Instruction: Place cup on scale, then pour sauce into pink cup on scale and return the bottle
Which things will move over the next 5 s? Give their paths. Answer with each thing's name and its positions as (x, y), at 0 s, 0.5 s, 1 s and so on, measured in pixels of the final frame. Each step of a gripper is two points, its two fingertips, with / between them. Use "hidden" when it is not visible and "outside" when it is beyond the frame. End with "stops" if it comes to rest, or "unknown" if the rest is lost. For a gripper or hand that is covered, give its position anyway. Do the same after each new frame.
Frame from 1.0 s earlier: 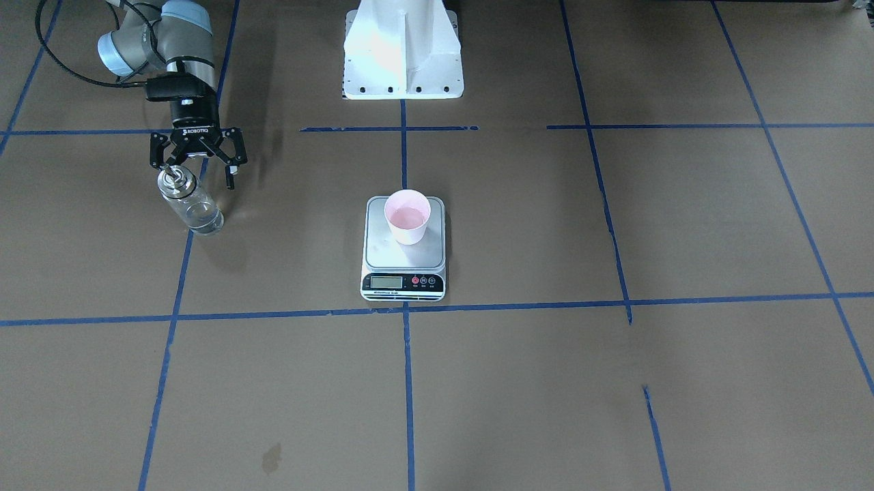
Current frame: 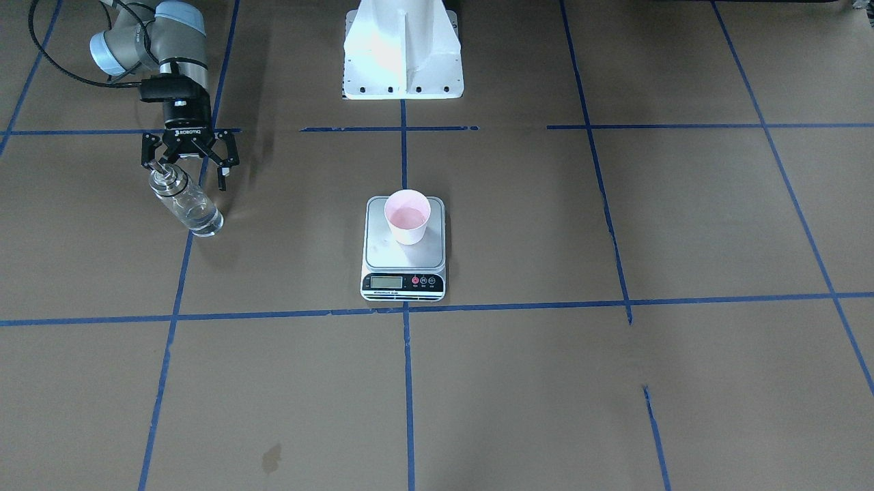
robot's right gripper: (223, 196)/(171, 200) (220, 189)/(169, 193) (213, 162)/(165, 172) (183, 160)/(134, 171) (135, 192)/(82, 202) (80, 254)/(22, 262) (6, 294)/outside outside outside outside outside

